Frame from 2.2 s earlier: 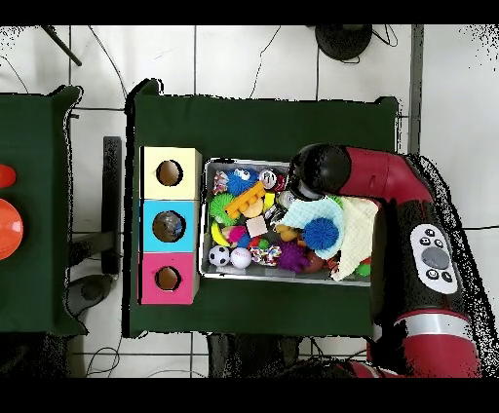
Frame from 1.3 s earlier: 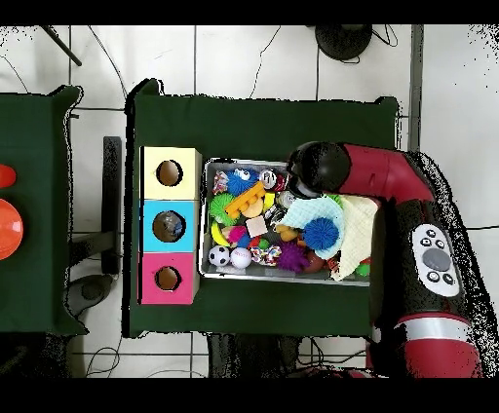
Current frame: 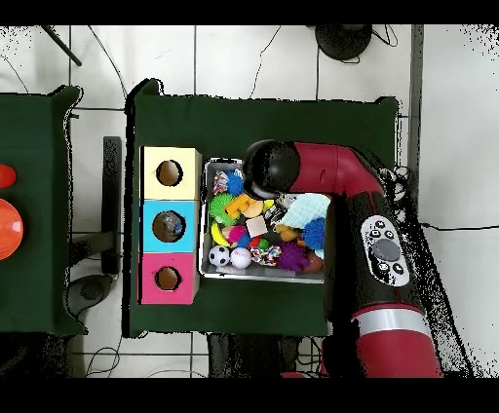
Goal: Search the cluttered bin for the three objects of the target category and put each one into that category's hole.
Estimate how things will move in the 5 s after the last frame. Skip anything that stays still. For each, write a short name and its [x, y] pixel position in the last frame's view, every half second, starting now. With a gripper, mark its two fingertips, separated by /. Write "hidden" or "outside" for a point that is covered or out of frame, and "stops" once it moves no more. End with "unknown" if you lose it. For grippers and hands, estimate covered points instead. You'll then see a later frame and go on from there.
robot gripper: [253, 188]/[272, 188] [233, 204]/[252, 204] [218, 219]/[237, 219] [213, 230]/[232, 230] [214, 239]/[233, 239] [214, 240]/[232, 240] [214, 239]/[233, 239] [216, 238]/[235, 238] [220, 238]/[238, 238] [225, 237]/[242, 237] [232, 236]/[247, 236]

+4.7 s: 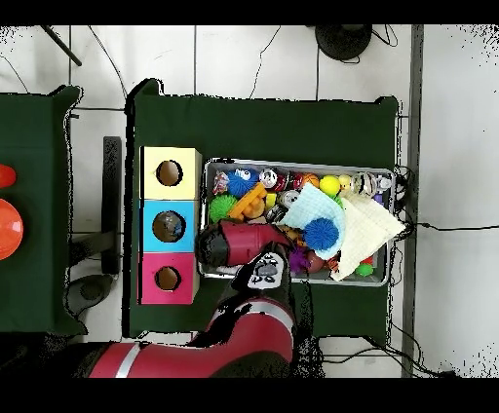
robot gripper: [228, 237]/[244, 237] [235, 235]/[249, 235] [246, 235]/[259, 235] [273, 234]/[286, 234] [297, 232]/[312, 232] [295, 229]/[313, 229] [288, 227]/[307, 227] [276, 226]/[295, 226] [257, 227]/[276, 227] [236, 227]/[254, 227] [220, 227]/[238, 227]

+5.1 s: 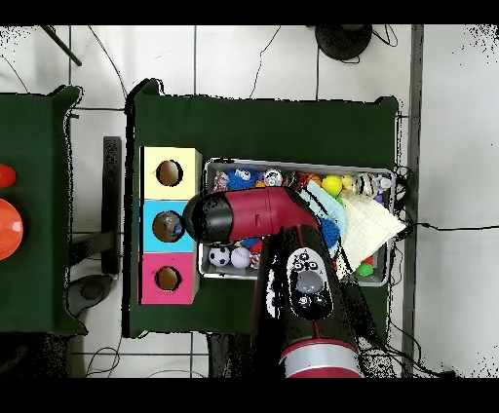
robot gripper: [217, 227]/[235, 227] [216, 228]/[235, 228] [219, 227]/[238, 227] [221, 228]/[240, 228] [224, 231]/[243, 231] [228, 233]/[247, 233] [232, 232]/[251, 232] [239, 230]/[254, 230] [241, 229]/[254, 229] [238, 227]/[254, 227] [236, 227]/[254, 227]

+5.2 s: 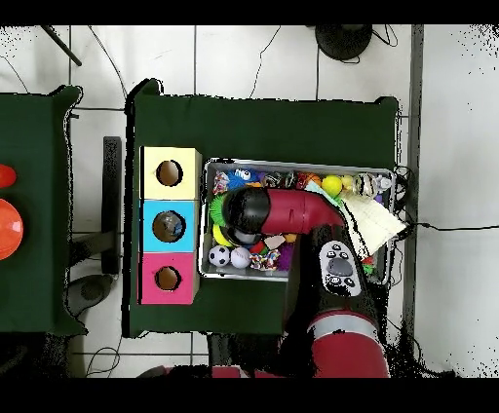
multicolored plush toy: [253, 239] [253, 239] [253, 239] hidden [252, 241] [252, 241] [252, 241] hidden [278, 241] [297, 239] [302, 240]
robot gripper: [235, 228]/[254, 228] [235, 232]/[254, 232] [234, 235]/[253, 235] [235, 236]/[251, 236] [239, 236]/[248, 236] [240, 236]/[248, 236] [243, 236]/[251, 236] [254, 234]/[261, 234] [273, 231]/[281, 231] [293, 230]/[301, 230] [296, 231]/[308, 231]

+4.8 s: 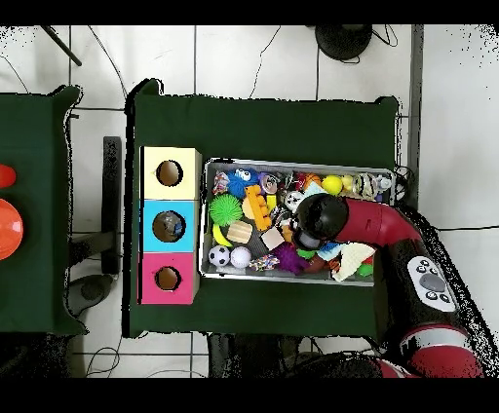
robot gripper: [299, 232]/[308, 232] [291, 229]/[310, 229] [287, 222]/[306, 222] [278, 217]/[296, 217] [258, 214]/[277, 214] [228, 213]/[246, 213] [216, 214]/[235, 214] [217, 213]/[234, 213] [219, 212]/[231, 212] [220, 211]/[231, 211] [223, 209]/[234, 209]

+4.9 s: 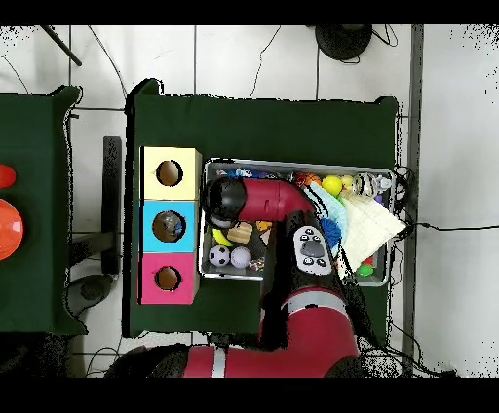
green spiky ball: hidden hidden hidden hidden [304, 231] [293, 240] hidden hidden hidden hidden hidden
robot gripper: [221, 210]/[232, 210] [232, 207]/[243, 207] [262, 209]/[273, 209] [297, 221]/[308, 221] [299, 232]/[310, 232] [288, 243]/[300, 243] [270, 250]/[284, 250] [256, 254]/[271, 254] [243, 256]/[258, 256] [230, 255]/[246, 255] [223, 253]/[238, 253]

